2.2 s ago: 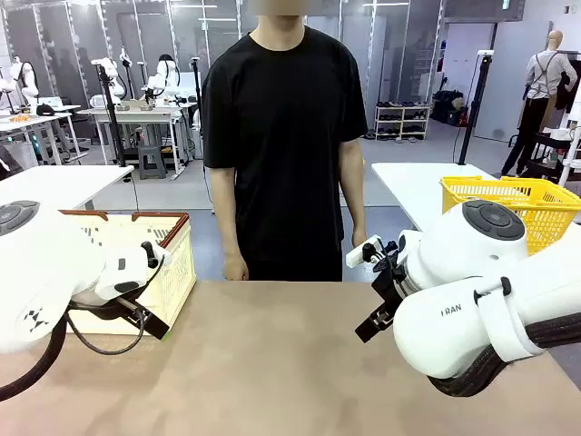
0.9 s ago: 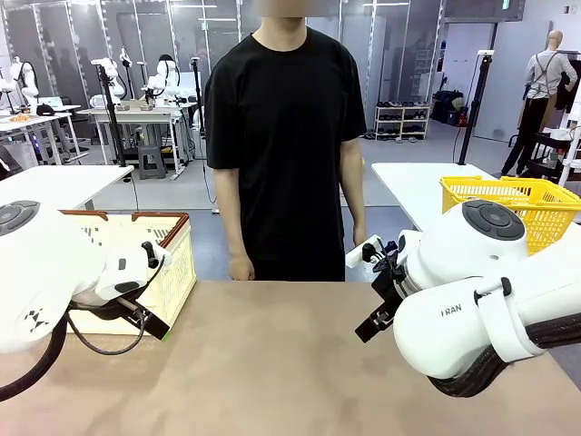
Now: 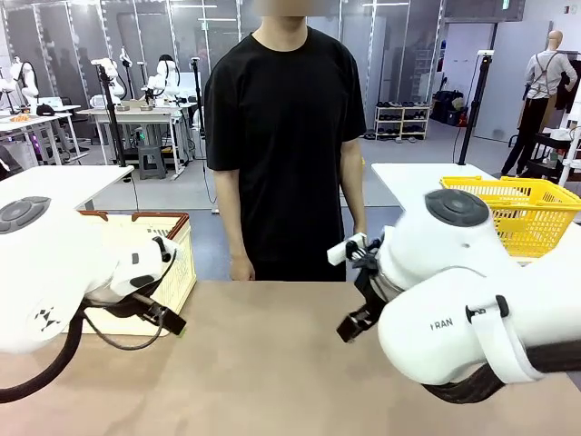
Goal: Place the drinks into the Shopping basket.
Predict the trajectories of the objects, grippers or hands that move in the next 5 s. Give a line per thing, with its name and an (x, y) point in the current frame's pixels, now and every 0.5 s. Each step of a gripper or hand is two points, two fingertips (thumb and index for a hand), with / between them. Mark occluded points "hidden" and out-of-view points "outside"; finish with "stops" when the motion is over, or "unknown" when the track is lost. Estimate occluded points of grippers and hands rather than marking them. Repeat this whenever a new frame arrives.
green drink can: hidden hidden hidden hidden hidden hidden hidden (350, 224) (290, 304) (280, 333) (281, 336)
hand on the left: (253, 279)/(246, 286) (255, 279)/(248, 286) (271, 279)/(263, 288) (327, 257)/(325, 266) (410, 211)/(420, 221) outside outside (347, 207)/(354, 230) (290, 277)/(288, 302) (296, 287)/(289, 307) (310, 269)/(305, 278)
hand on the right: (355, 252)/(360, 262) outside outside outside outside outside outside (369, 249)/(369, 257) (354, 244)/(351, 251) (355, 237)/(352, 245) (366, 237)/(364, 245)
robot's left gripper: (179, 334)/(148, 315) (209, 299)/(170, 284) (209, 301)/(170, 282) (181, 310)/(145, 293) (131, 323)/(93, 314) (128, 336)/(91, 329) stops
robot's right gripper: (384, 317)/(350, 338) (366, 271)/(321, 295) (373, 263)/(328, 289) (408, 283)/(364, 306) (432, 317)/(388, 330) (432, 324)/(388, 333) stops

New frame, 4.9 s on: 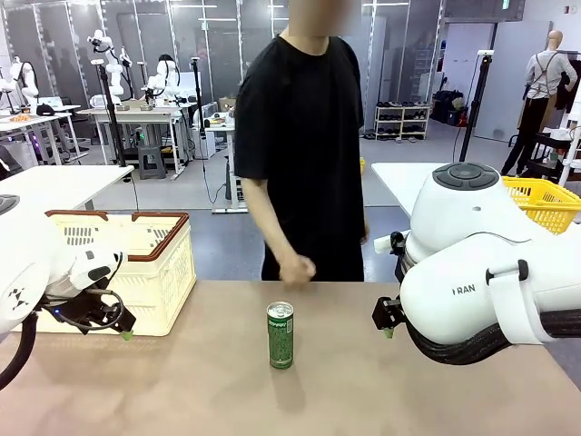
green drink can: hidden hidden hidden hidden hidden (469, 145) (419, 155) (372, 182) (327, 203) (309, 210) (304, 212)
hand on the left: (313, 267)/(308, 277) (298, 275)/(292, 282) (288, 274)/(283, 282) (279, 272)/(273, 282) (266, 273)/(260, 282) (257, 273)/(251, 282) (253, 272)/(249, 281) (291, 231)/(295, 245) (307, 205)/(317, 221) (299, 206)/(309, 221) (294, 208)/(304, 224)
hand on the right: (364, 236)/(361, 244) (375, 240)/(374, 249) (422, 205)/(428, 212) (468, 170)/(482, 174) (464, 173)/(478, 178) (467, 130)/(480, 135) (421, 148)/(439, 155) (385, 163)/(393, 179) (334, 185)/(346, 203) (314, 194)/(326, 212) (307, 199)/(320, 215)
robot's left gripper: (128, 336)/(90, 329) (141, 339)/(105, 331) (204, 313)/(171, 300) (284, 285)/(253, 270) (308, 290)/(277, 274) (307, 290)/(276, 273) (301, 310)/(271, 292) (298, 323)/(269, 306) (296, 329)/(267, 312) (289, 335)/(269, 323) (283, 332)/(278, 328)

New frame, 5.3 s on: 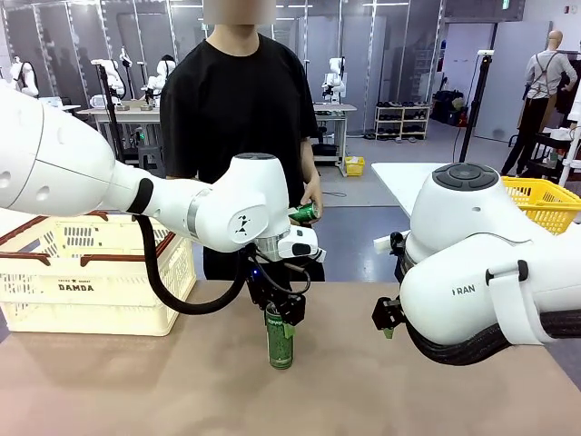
green drink can: (281, 336) (268, 310) (237, 251) (215, 223) (211, 220) (212, 221) (200, 216) (141, 219) (94, 219) (84, 215) (82, 214)
green drink can: (300, 213) (316, 211) (334, 211) (348, 211) (360, 211) (360, 209) (348, 209) (335, 210) (324, 210) (310, 210) (302, 209)
hand on the left: (291, 210)/(301, 225) (305, 205)/(316, 221) (322, 203)/(333, 221) (337, 202)/(347, 221) (350, 201)/(359, 221) (353, 199)/(359, 219) (343, 198)/(348, 220) (332, 199)/(336, 221) (320, 198)/(325, 221) (306, 198)/(311, 220) (297, 199)/(303, 220)
hand on the right: (302, 202)/(317, 217) (318, 200)/(333, 215) (335, 200)/(349, 215) (350, 200)/(364, 216) (364, 199)/(377, 217) (365, 198)/(377, 216) (353, 198)/(365, 218) (341, 199)/(352, 220) (329, 199)/(339, 220) (313, 198)/(325, 219) (306, 197)/(317, 218)
robot's left gripper: (284, 332)/(277, 327) (284, 317)/(267, 306) (247, 254)/(230, 243) (221, 214)/(202, 203) (221, 218)/(202, 208) (222, 218)/(203, 208) (221, 218)/(202, 208) (149, 208)/(129, 204) (91, 216)/(70, 217) (94, 204)/(73, 205) (88, 205)/(66, 206)

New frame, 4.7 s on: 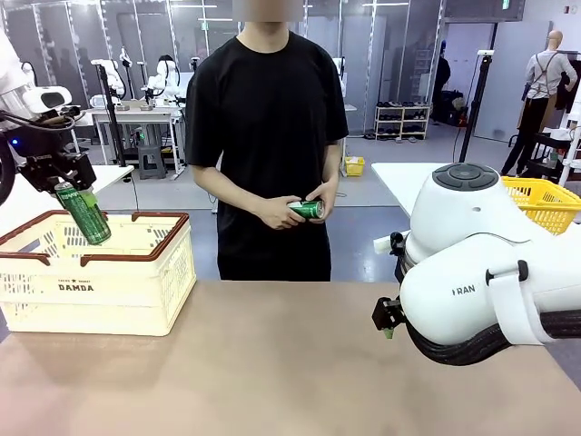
green drink can: (83, 213) (81, 214) (88, 220) (94, 231) (95, 245) (95, 257) (105, 271) (109, 276) stops
green drink can: (304, 210) (300, 209) (302, 206) (306, 205) (311, 204) (314, 203) (319, 203) (320, 204) (317, 204) (309, 205) (296, 205)
hand on the left: (300, 198)/(305, 220) (296, 199)/(302, 220) (297, 197)/(304, 217) (300, 196)/(308, 216) (305, 195)/(312, 215) (309, 194)/(315, 213) (313, 196)/(320, 214) (315, 198)/(320, 217) (312, 198)/(317, 217) (302, 197)/(308, 216) (290, 198)/(295, 217)
hand on the right: (307, 198)/(320, 219) (306, 197)/(316, 218) (307, 194)/(318, 215) (310, 192)/(321, 213) (315, 190)/(325, 212) (319, 189)/(328, 211) (321, 190)/(331, 212) (323, 191)/(333, 213) (320, 191)/(330, 213) (312, 190)/(322, 213) (300, 192)/(310, 213)
robot's left gripper: (92, 205)/(71, 206) (90, 206)/(68, 207) (92, 213)/(71, 212) (104, 227)/(84, 225) (102, 242)/(83, 239) (106, 253)/(86, 251) (116, 268)/(97, 266) (119, 273)/(100, 271) (121, 273)/(96, 270) (119, 267)/(88, 263) (110, 254)/(78, 249)

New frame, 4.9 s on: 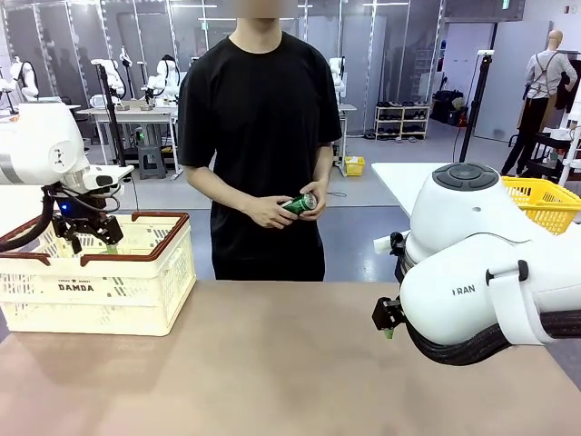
green drink can: (298, 205) (293, 205) (297, 203) (310, 206) (346, 223) (382, 239) hidden hidden hidden (471, 331) (471, 331)
hand on the left: (291, 198)/(297, 217) (286, 198)/(292, 217) (289, 197)/(297, 215) (303, 201)/(312, 219) (340, 218)/(350, 240) (377, 236)/(389, 262) (427, 295)/(427, 316) (446, 303)/(446, 325) (404, 293)/(402, 309) (347, 279)/(343, 288) (317, 270)/(314, 277)
hand on the right: (301, 192)/(311, 213) (296, 191)/(306, 213) (299, 190)/(310, 211) (310, 192)/(321, 213) (334, 209)/(342, 224) (357, 226)/(363, 236) outside outside outside (484, 185)/(499, 182) (486, 185)/(501, 186)
robot's left gripper: (113, 256)/(80, 252) (107, 246)/(73, 241) (107, 249)/(74, 244) (107, 249)/(74, 244) (96, 236)/(62, 227) (76, 276)/(46, 254) (57, 319)/(46, 287) (52, 322)/(44, 290) stops
robot's right gripper: (432, 324)/(388, 333) (432, 324)/(388, 333) (432, 324)/(388, 333) (432, 324)/(388, 333) (432, 324)/(388, 333) (432, 324)/(388, 333) (432, 324)/(388, 333) (432, 324)/(388, 333) (440, 318)/(395, 327) (490, 294)/(443, 301) (515, 287)/(467, 291)

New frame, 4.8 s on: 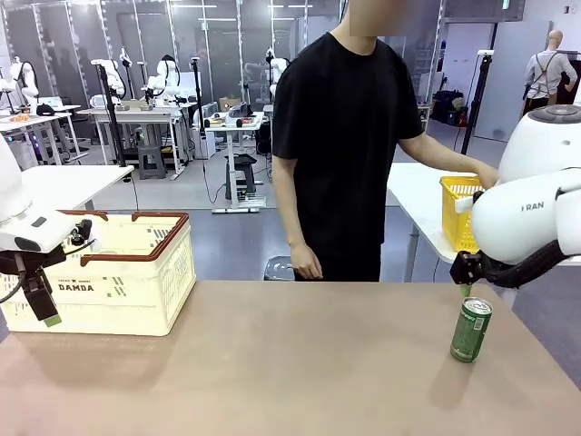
green drink can: (471, 331) (471, 331) (471, 331) (471, 331) (471, 331) (471, 331) (471, 331) (471, 331) (456, 332) (414, 320) (360, 320)
blue drink can: hidden hidden (432, 149) (340, 183) (313, 187) (303, 187) (293, 186) (283, 185) (304, 183) (316, 187) (322, 189)
hand on the left: (320, 272)/(316, 279) (312, 267)/(311, 274) (336, 216)/(339, 225) (333, 178)/(339, 194) (304, 182)/(315, 198) (295, 181)/(306, 197) (285, 180)/(297, 195) (276, 180)/(289, 193) (297, 178)/(310, 193) (309, 180)/(322, 196) (315, 183)/(327, 198)
hand on the right: (486, 188)/(500, 188) (486, 181)/(503, 183) (440, 134)/(452, 149) (349, 168)/(360, 185) (323, 175)/(333, 191) (322, 197)/(330, 210) (320, 220)/(326, 229) (319, 242)/(322, 249) (330, 240)/(332, 247) (343, 244)/(344, 252) outside
robot's right gripper: (513, 287)/(465, 292) (513, 287)/(465, 290) (504, 299)/(458, 300) (498, 313)/(453, 313) (493, 322)/(450, 320) (483, 321)/(455, 320) (471, 322)/(466, 322) (482, 322)/(455, 321) (467, 322)/(440, 321) (427, 308)/(401, 310) (365, 308)/(341, 312)

